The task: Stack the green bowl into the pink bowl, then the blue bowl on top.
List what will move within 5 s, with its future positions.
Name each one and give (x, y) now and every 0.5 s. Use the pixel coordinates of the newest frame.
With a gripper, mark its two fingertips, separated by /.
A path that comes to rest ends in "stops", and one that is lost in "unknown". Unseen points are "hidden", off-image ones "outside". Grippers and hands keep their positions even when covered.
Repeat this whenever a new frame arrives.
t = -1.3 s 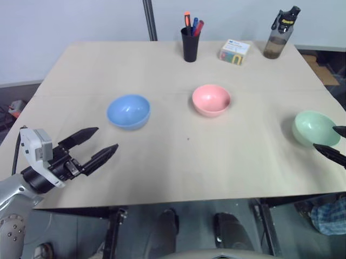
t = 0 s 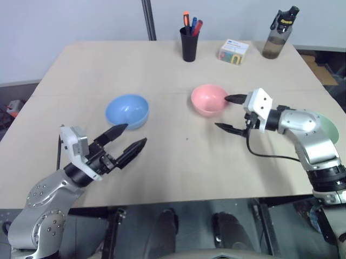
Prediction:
pink bowl: (210, 100) (206, 100) (208, 100) (212, 115) (214, 120) stops
green bowl: (314, 128) (314, 128) (314, 128) (314, 128) (314, 128) (314, 128) (317, 129) (317, 128) (305, 114) (250, 99) (218, 112)
left gripper: (128, 124)/(146, 138) (119, 131)/(140, 146) (116, 132)/(139, 147) (125, 131)/(145, 148) (143, 132)/(156, 156) (164, 135)/(168, 167) (164, 135)/(169, 167) (165, 132)/(170, 164) (161, 131)/(168, 161) (150, 130)/(163, 152) (119, 127)/(140, 137)
right gripper: (224, 98)/(215, 123) (203, 105)/(200, 121) (204, 113)/(203, 121) (206, 128)/(206, 141) (243, 125)/(234, 139) (290, 118)/(269, 129) (298, 114)/(276, 122) (305, 119)/(288, 124) (291, 113)/(280, 117) (240, 107)/(232, 111) (208, 105)/(199, 125)

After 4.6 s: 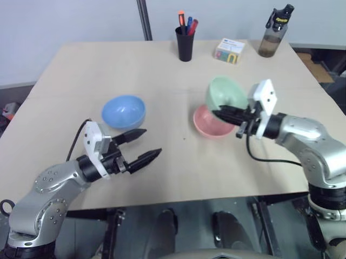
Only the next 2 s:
green bowl: (227, 97) (215, 116) (216, 116) (219, 117) (222, 118)
blue bowl: (125, 112) (125, 112) (124, 112) (163, 88) (202, 64)
left gripper: (146, 130)/(162, 149) (112, 126)/(135, 134) (124, 112)/(136, 127) (163, 97)/(172, 108) (202, 83)/(208, 90)
right gripper: (220, 106)/(212, 111) (205, 104)/(195, 129) (202, 98)/(192, 128) (233, 107)/(221, 132) (265, 115)/(249, 137)

